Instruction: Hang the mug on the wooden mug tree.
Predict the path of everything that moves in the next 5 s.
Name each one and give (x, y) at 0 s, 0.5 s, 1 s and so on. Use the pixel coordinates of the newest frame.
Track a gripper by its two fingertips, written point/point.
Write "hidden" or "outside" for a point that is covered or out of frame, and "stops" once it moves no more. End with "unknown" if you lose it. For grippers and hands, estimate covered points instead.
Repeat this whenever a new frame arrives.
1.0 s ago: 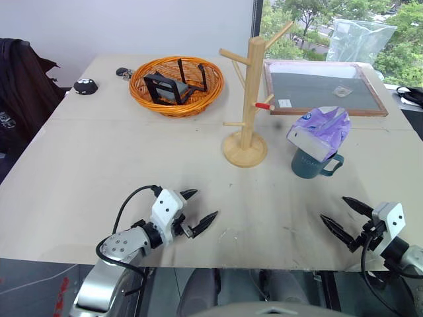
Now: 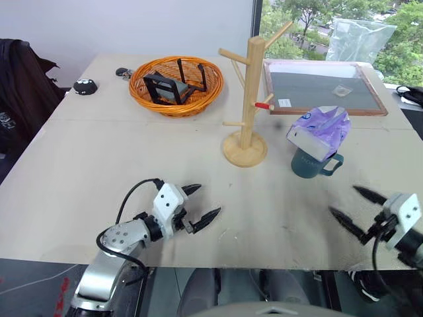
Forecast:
purple tissue pack: (319, 132) (319, 132) (321, 128) (322, 119) (350, 122) (371, 142) (375, 147) stops
teal mug with yellow interior: (316, 157) (316, 157) (316, 157) (316, 157) (316, 157) (316, 157) (317, 158) (319, 159) (321, 163) (301, 146) (282, 129)
left gripper: (202, 185)/(221, 207) (225, 149)/(244, 178) (225, 151)/(245, 180) (226, 148)/(247, 176) (241, 141)/(261, 171) (255, 136)/(276, 168) (250, 148)/(267, 180) (252, 147)/(269, 179) (252, 140)/(272, 170) (231, 135)/(252, 163) (209, 130)/(233, 157)
right gripper: (329, 207)/(352, 186) (307, 141)/(334, 112) (306, 138)/(321, 129) (309, 127)/(325, 123) (334, 122)/(357, 112) (354, 130)/(385, 114) (346, 159)/(372, 146) (339, 165)/(356, 156) (334, 171)/(344, 166) (315, 139)/(323, 135) (296, 108)/(301, 104)

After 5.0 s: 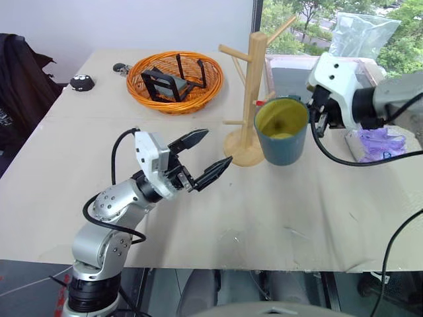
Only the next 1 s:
teal mug with yellow interior: (282, 129) (271, 126) (258, 126)
right gripper: (296, 108)/(301, 104) (284, 104)/(290, 100) (270, 103)/(276, 99)

